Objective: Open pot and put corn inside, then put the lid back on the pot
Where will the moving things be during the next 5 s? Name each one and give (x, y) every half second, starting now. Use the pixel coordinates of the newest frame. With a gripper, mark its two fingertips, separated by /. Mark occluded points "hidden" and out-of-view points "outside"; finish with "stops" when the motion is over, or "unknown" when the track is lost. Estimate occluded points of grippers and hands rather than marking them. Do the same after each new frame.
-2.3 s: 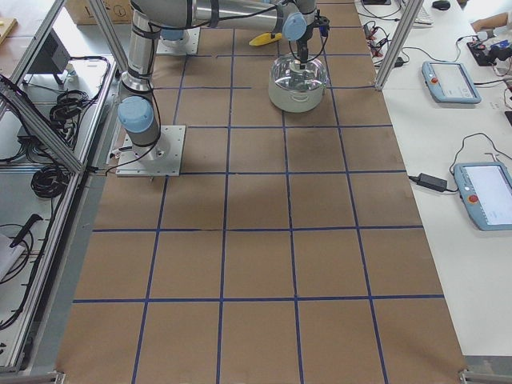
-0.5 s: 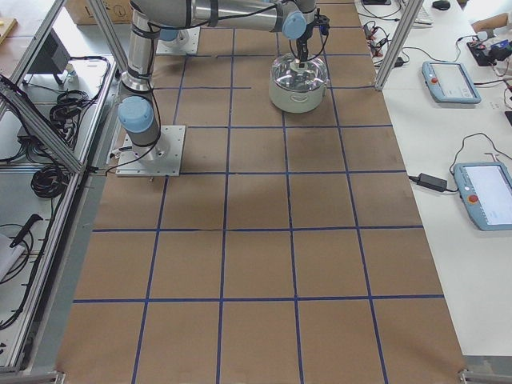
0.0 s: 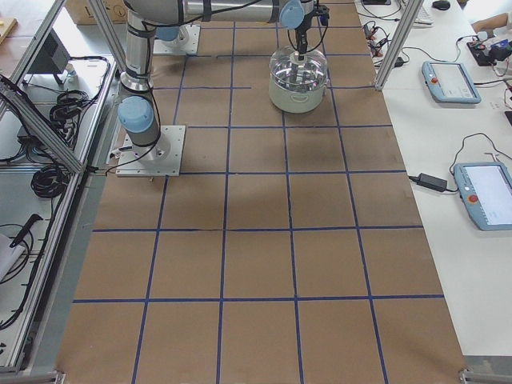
glass pot lid: (298, 65) (285, 59) (271, 53) (258, 47) (255, 59) (253, 72) (256, 75) (262, 75) (268, 75) (276, 76) (292, 78)
yellow corn cob: hidden hidden hidden (285, 17) (289, 31) (294, 45) (295, 57) (296, 67) (296, 77) stops
left gripper: (302, 59)/(302, 56) (288, 53)/(288, 50) (274, 47)/(274, 43) (260, 40)/(260, 37) (258, 52)/(258, 49) (255, 65)/(255, 62) (259, 68)/(259, 65) (265, 68)/(265, 65) (271, 69)/(271, 66) (279, 70)/(279, 67) (295, 74)/(295, 70)
right gripper: outside outside outside (285, 12)/(292, 15) (289, 25)/(298, 28) (293, 38)/(303, 42) outside outside outside outside outside

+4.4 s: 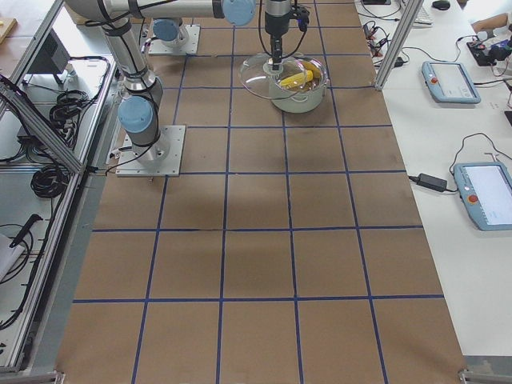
glass pot lid: (273, 76) (289, 78) (304, 80) (309, 75) (306, 73) (302, 72) stops
left gripper: (276, 70)/(276, 66) (292, 73)/(292, 70) (307, 76)/(307, 72) (313, 69)/(312, 66) (309, 67)/(308, 64) (305, 66)/(304, 63) stops

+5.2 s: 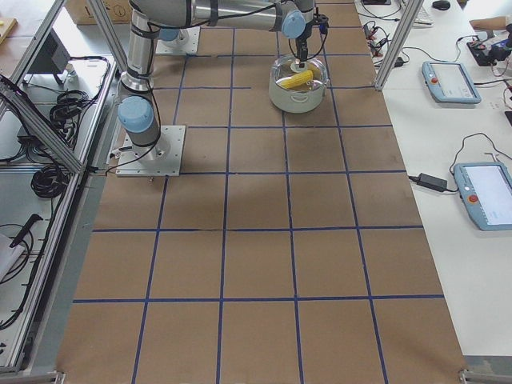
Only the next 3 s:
left gripper: (302, 68)/(302, 62) (308, 64)/(307, 57) (316, 61)/(315, 55) (296, 63)/(295, 57) (283, 64)/(282, 58) (276, 65)/(276, 58) (271, 65)/(271, 58)

